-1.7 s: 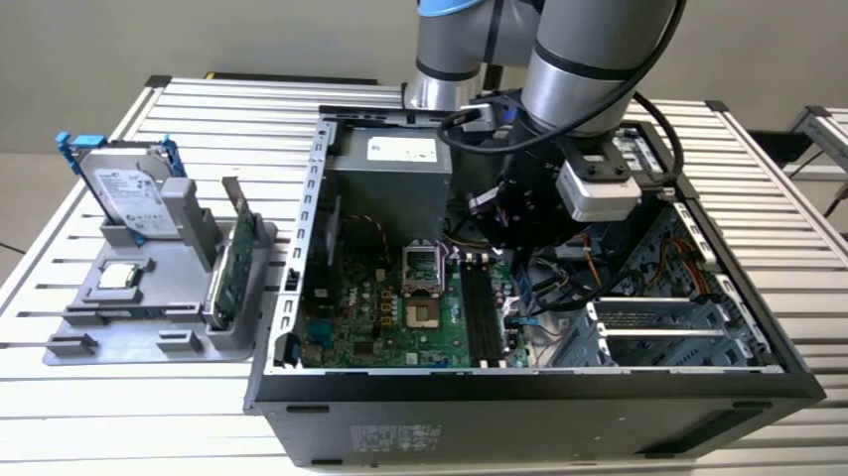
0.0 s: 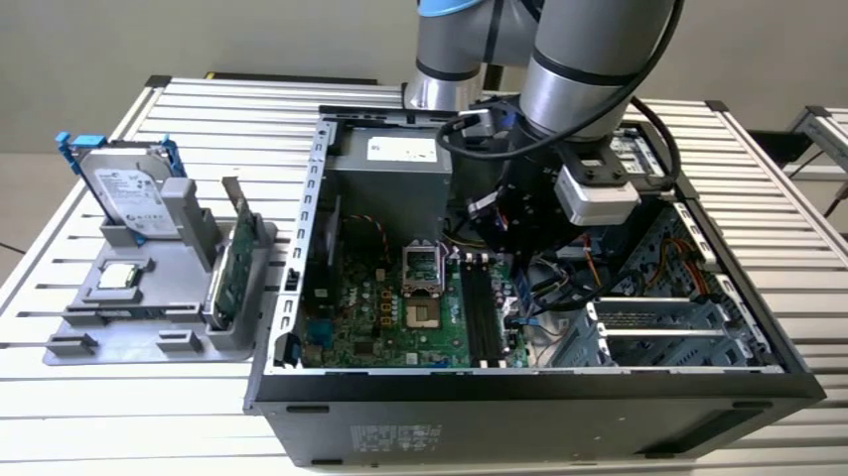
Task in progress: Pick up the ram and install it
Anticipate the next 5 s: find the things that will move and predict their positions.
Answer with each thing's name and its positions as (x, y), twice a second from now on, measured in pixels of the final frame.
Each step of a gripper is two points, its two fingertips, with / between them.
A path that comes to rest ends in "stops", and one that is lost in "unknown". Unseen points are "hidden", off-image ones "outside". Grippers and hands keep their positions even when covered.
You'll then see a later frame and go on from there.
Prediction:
RAM stick: (519, 280) (519, 281) (519, 281) (519, 281) (519, 282) (519, 282) (518, 283) (516, 285) (514, 288) (511, 292) (509, 295)

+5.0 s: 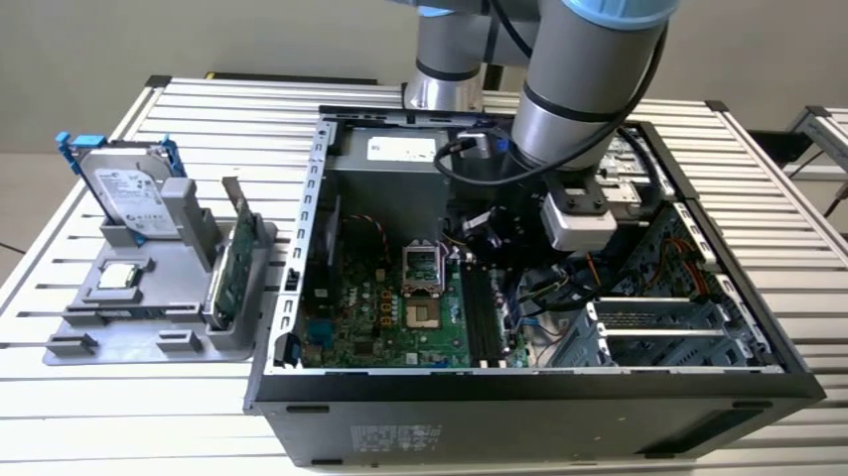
RAM stick: (509, 295) (507, 297) (505, 300) (504, 303) (502, 305) stops
gripper: (505, 287)/(505, 287) (503, 291)/(503, 291) (502, 294)/(502, 294) (501, 297)/(501, 297) (500, 299)/(500, 299) (499, 300)/(499, 300) stops

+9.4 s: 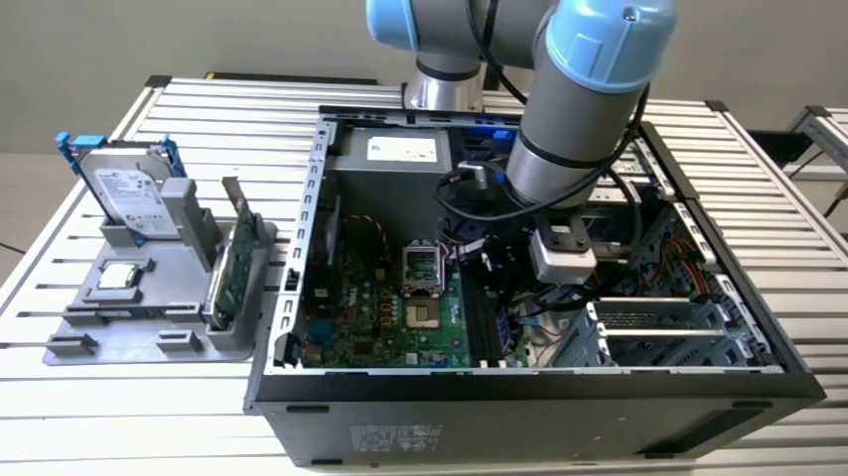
gripper: (497, 307)/(497, 307) (496, 307)/(496, 307) (496, 308)/(496, 308) (495, 309)/(495, 309) (494, 310)/(494, 310) (494, 311)/(494, 311) (494, 311)/(494, 311) (461, 302)/(533, 306) (461, 302)/(533, 305) (462, 295)/(536, 299) (464, 289)/(539, 293)

